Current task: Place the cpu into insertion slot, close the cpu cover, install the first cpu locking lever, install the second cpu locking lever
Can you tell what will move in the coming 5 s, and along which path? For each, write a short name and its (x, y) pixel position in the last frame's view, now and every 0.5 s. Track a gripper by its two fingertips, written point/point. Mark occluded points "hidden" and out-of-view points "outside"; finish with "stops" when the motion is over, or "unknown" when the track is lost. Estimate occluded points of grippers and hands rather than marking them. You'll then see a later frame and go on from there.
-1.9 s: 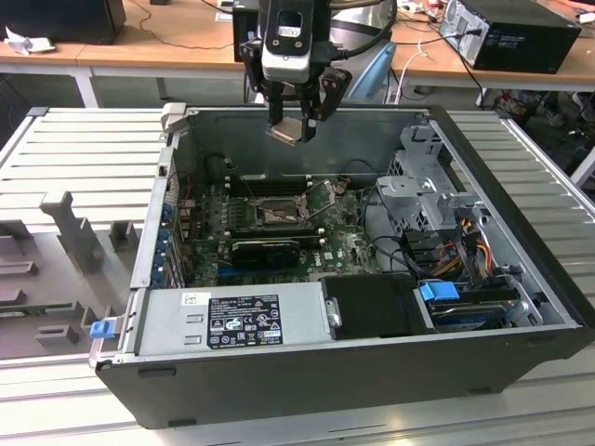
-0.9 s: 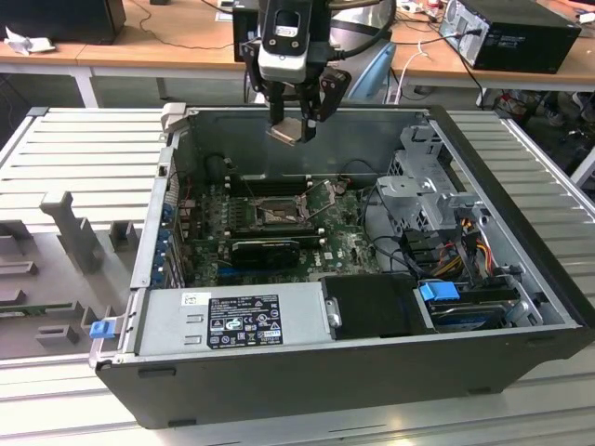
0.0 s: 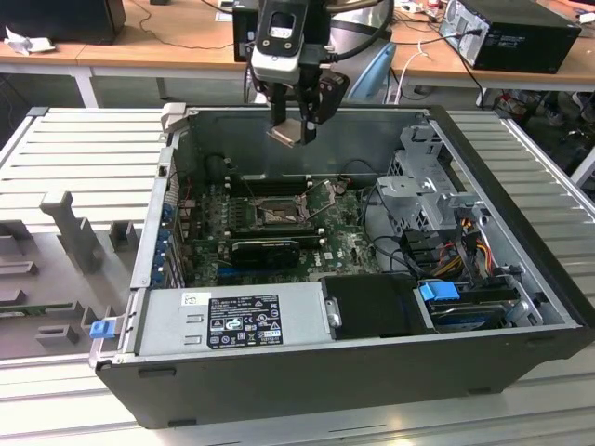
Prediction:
silver square CPU: (289, 132) (290, 133) (290, 134) (290, 135) (290, 139) (290, 143) (290, 148) (290, 153) (290, 155) stops
gripper: (305, 143)/(280, 129) (305, 144)/(281, 129) (305, 145)/(282, 130) (305, 147)/(283, 131) (304, 151)/(283, 135) (304, 156)/(284, 139) (304, 159)/(285, 142) (303, 165)/(287, 147) (302, 168)/(288, 149) stops

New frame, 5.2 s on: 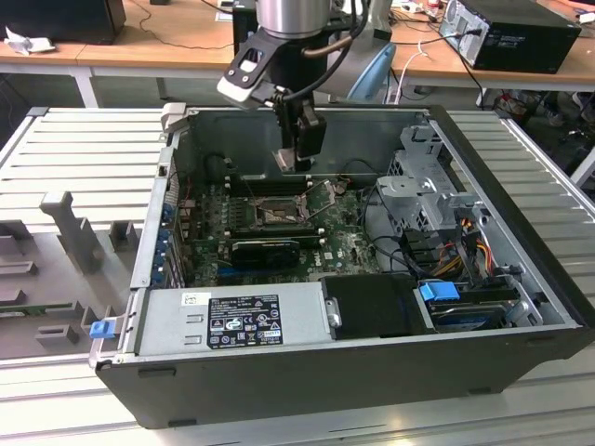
silver square CPU: (290, 160) (290, 161) (290, 163) (289, 164) (289, 166) (288, 171) (288, 175) (288, 177) (287, 181) stops
gripper: (301, 173)/(290, 153) (300, 174)/(291, 154) (300, 175)/(291, 156) (300, 177)/(291, 157) (299, 179)/(291, 159) (298, 185)/(292, 165) (297, 188)/(293, 168) (297, 192)/(293, 172) (296, 195)/(293, 175) stops

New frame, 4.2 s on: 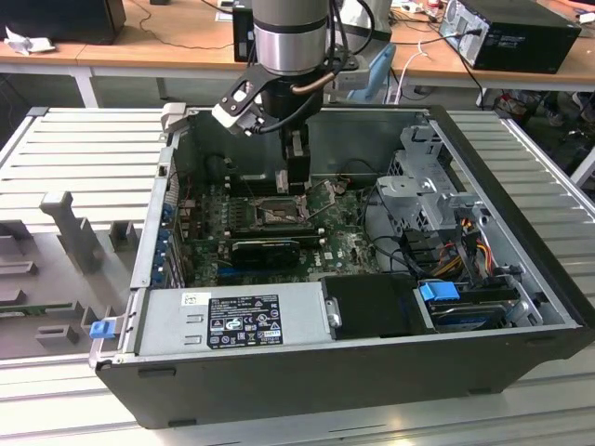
silver square CPU: (287, 182) (287, 184) (287, 185) (287, 187) (287, 188) (287, 190) (287, 193) (286, 195) (286, 196) stops
gripper: (296, 196)/(293, 175) (296, 198)/(293, 177) (296, 200)/(293, 179) (295, 201)/(293, 181) (295, 203)/(293, 183) (295, 204)/(293, 184) (295, 208)/(292, 188) stops

